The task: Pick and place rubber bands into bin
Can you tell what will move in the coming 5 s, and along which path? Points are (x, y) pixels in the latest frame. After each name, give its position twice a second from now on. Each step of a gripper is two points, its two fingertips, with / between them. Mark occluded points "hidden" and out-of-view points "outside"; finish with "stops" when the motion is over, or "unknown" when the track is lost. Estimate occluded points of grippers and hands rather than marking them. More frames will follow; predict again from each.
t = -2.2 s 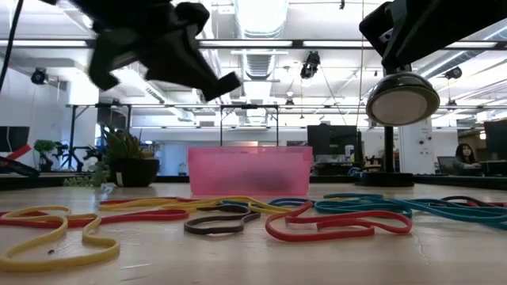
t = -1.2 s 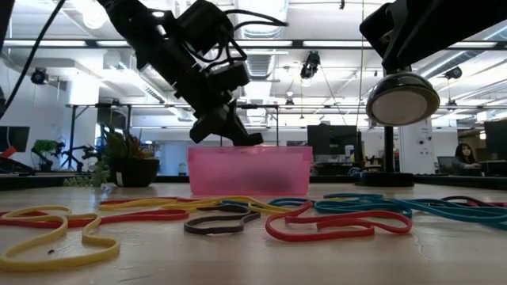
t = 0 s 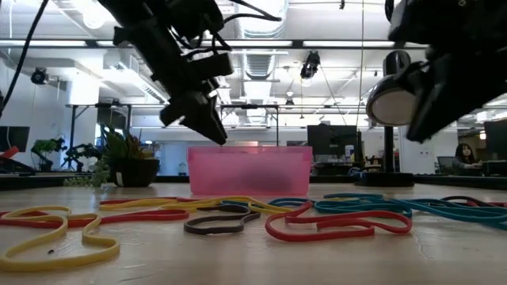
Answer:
teal rubber band: (353, 196) (353, 196) (354, 196) (355, 196) (352, 196) (351, 196) (353, 196) (350, 191) (346, 185) (303, 136) (275, 123)
robot's left gripper: (224, 137)/(223, 141) (210, 131)/(208, 134) (205, 128)/(203, 131) (205, 128)/(203, 131) (205, 128)/(202, 131) (205, 128)/(202, 131) (205, 128)/(203, 131) (205, 128)/(203, 131) (205, 128)/(202, 131) (202, 130)/(199, 133) (201, 130)/(198, 133)
robot's right gripper: (414, 140)/(409, 140) (362, 171)/(359, 168) (337, 175)/(335, 173) (334, 198)/(333, 195) (330, 190)/(328, 188) (332, 192)/(331, 190) (332, 196)/(331, 194) (334, 197)/(334, 197) (326, 176)/(326, 176) (294, 87)/(294, 87) (264, 57)/(264, 57)

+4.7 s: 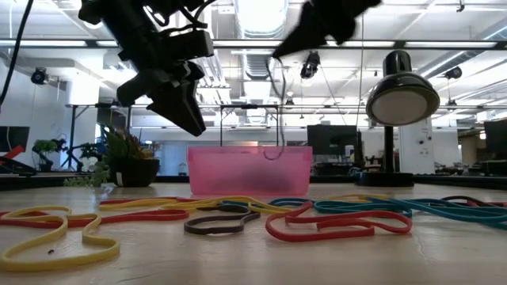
teal rubber band: (275, 108) (275, 136) (268, 158) hidden hidden hidden hidden hidden hidden hidden hidden
robot's left gripper: (202, 130)/(199, 133) (200, 131)/(197, 134) (199, 133)/(196, 136) (185, 148)/(180, 150) (181, 153)/(175, 154) (173, 179)/(167, 183) (173, 196)/(167, 200) (164, 203)/(163, 203) (174, 184)/(174, 184) (184, 151)/(184, 151) (162, 182)/(157, 184)
robot's right gripper: (273, 55)/(273, 55) (270, 93)/(270, 93) (262, 133)/(263, 133) (284, 103)/(280, 111) (325, 84)/(311, 93) (347, 59)/(332, 66) stops

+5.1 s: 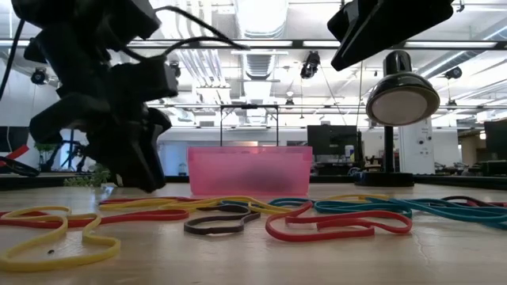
red rubber band: (151, 201) (151, 201) (151, 201) (154, 195) (163, 180) (172, 165) (177, 139) (202, 115) (238, 106) (244, 127) hidden
robot's left gripper: (161, 187)/(154, 190) (150, 198)/(141, 200) (144, 203)/(139, 205) (139, 204)/(139, 204) (153, 175)/(153, 175) (168, 127)/(168, 127) (178, 87)/(178, 87) (201, 67)/(201, 67) (235, 60)/(235, 60) (241, 91)/(241, 91) (243, 100)/(243, 101)

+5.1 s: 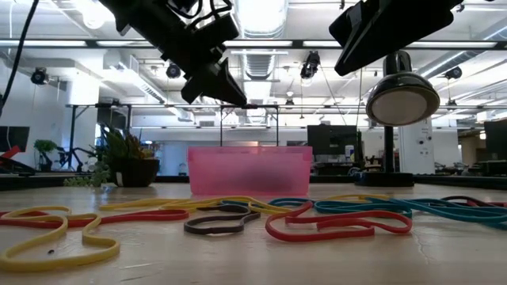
yellow rubber band: (356, 198) (356, 198) (356, 198) (356, 198) (356, 198) (356, 198) (350, 184) (343, 162) (289, 112) (273, 124) (271, 153)
robot's left gripper: (243, 100)/(243, 102) (228, 114)/(228, 119) (193, 137)/(191, 142) (180, 141)/(177, 146) (164, 130)/(163, 134) (162, 107)/(160, 108) (157, 81)/(153, 81) (156, 77)/(151, 78) (159, 73)/(155, 75) stops
robot's right gripper: (347, 69)/(340, 73) (357, 90)/(350, 92) (340, 140)/(333, 139) (318, 186)/(313, 184) (325, 194)/(316, 191) (320, 219)/(314, 214) (320, 205)/(320, 205) (307, 132)/(307, 132) (277, 66)/(277, 66) (261, 80)/(261, 80) (261, 126)/(261, 126)

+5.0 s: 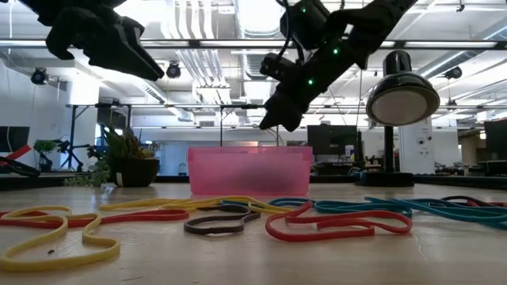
yellow rubber band: (147, 204) (147, 204) (147, 204) (147, 204) (147, 204) (145, 203) (143, 203) (143, 203) (143, 202) (152, 193) (174, 168)
robot's left gripper: (161, 74)/(157, 77) (162, 79)/(159, 80) (161, 118)/(149, 117) (125, 156)/(107, 156) (154, 178)/(142, 182) (154, 198)/(146, 203) (146, 202)/(139, 208) (135, 199)/(128, 206) (115, 214)/(113, 215) (138, 185)/(138, 185) (179, 130)/(179, 130)
robot's right gripper: (261, 126)/(261, 126) (259, 137)/(262, 135) (273, 106)/(268, 105) (341, 51)/(327, 57) (359, 40)/(344, 46) (366, 59)/(355, 64) (367, 61)/(355, 66) (368, 66)/(357, 70) stops

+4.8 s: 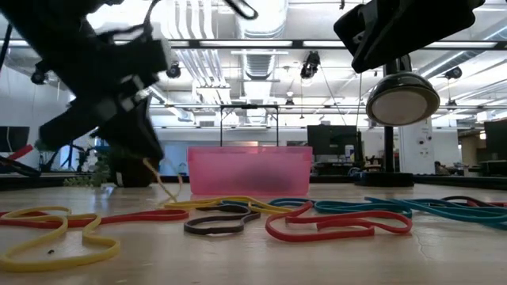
yellow rubber band: (164, 181) (189, 148) (207, 97) hidden hidden hidden hidden hidden hidden hidden hidden
robot's left gripper: (161, 157)/(161, 157) (197, 97)/(197, 97) (204, 54)/(204, 54) (229, 75)/(229, 75) (246, 100)/(246, 100) (242, 108)/(243, 111) (223, 116)/(222, 119) (192, 86)/(188, 87) (188, 85)/(184, 85) stops
robot's right gripper: (366, 66)/(357, 69) (365, 64)/(356, 68) (361, 58)/(352, 63) (360, 58)/(352, 62) (361, 61)/(353, 64) (361, 60)/(352, 64) (370, 97)/(362, 100) (375, 137)/(369, 138) (369, 186)/(363, 185) (365, 201)/(360, 198) (375, 207)/(370, 205)

